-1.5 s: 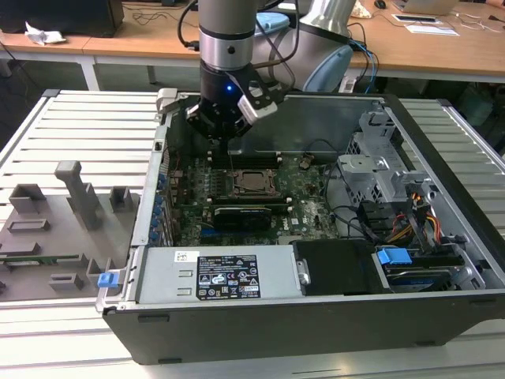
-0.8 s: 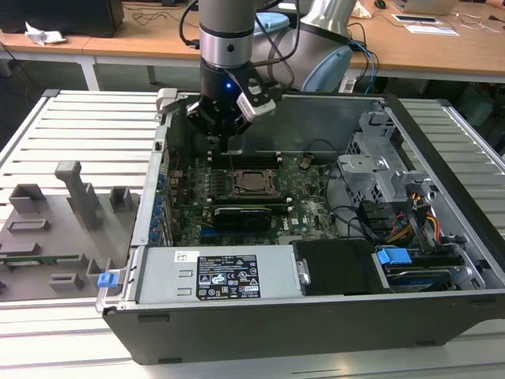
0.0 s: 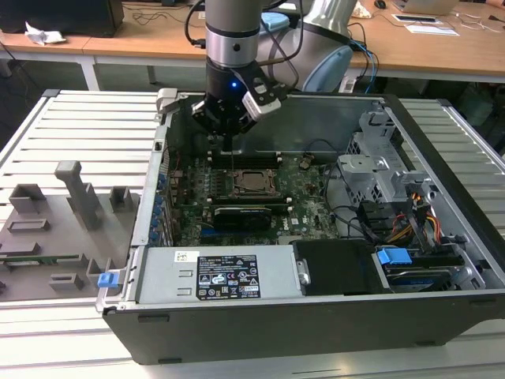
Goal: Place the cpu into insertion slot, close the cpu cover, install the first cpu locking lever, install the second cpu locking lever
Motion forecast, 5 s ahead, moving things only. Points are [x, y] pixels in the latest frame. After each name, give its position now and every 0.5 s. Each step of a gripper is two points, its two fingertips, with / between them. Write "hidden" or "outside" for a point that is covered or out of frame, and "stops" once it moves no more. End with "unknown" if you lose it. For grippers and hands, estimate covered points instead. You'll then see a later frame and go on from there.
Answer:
first metal cpu locking lever: [233, 160] [239, 161] [246, 162] stops
gripper: [228, 151]/[228, 151] [231, 151]/[230, 151] [233, 151]/[233, 151] [236, 151]/[236, 151] [238, 151]/[238, 151] [240, 151]/[240, 151] [242, 151]/[242, 151] [243, 151]/[243, 151] [243, 153]/[243, 153] stops

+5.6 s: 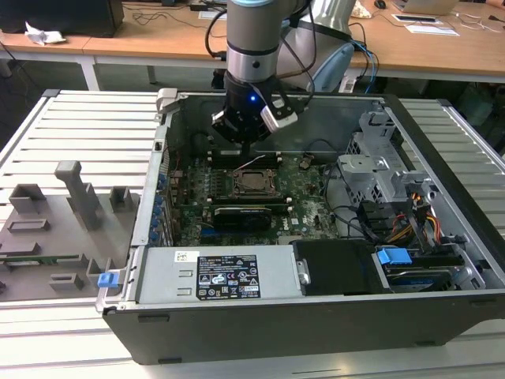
gripper: [246, 157]/[245, 157] [246, 158]/[245, 158] [246, 159]/[245, 159] [246, 159]/[245, 159] [249, 159]/[248, 159] [251, 159]/[251, 159] [253, 160]/[253, 160] [255, 161]/[255, 161] [258, 162]/[257, 162] stops

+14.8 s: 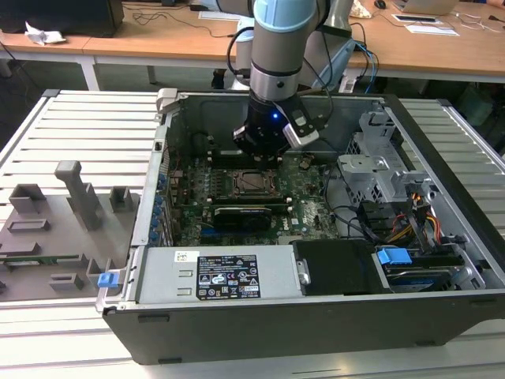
gripper: [263, 169]/[263, 169] [264, 162]/[264, 162] [265, 163]/[264, 163] [265, 166]/[265, 166] [266, 170]/[266, 170] [266, 170]/[266, 170] [266, 170]/[266, 170] [267, 174]/[267, 174] [268, 177]/[267, 177] [268, 178]/[267, 178] [268, 181]/[268, 181]

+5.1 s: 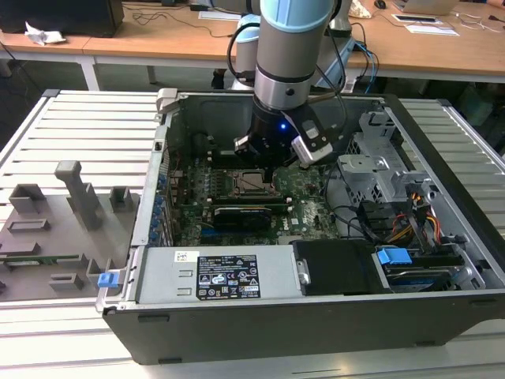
gripper: [268, 181]/[268, 181] [268, 181]/[268, 181] [268, 182]/[268, 182] [268, 184]/[268, 184] [269, 185]/[268, 185] [269, 187]/[268, 187] [269, 188]/[269, 188] [269, 188]/[268, 188] [266, 189]/[265, 189] [254, 189]/[254, 189] [247, 192]/[247, 192]

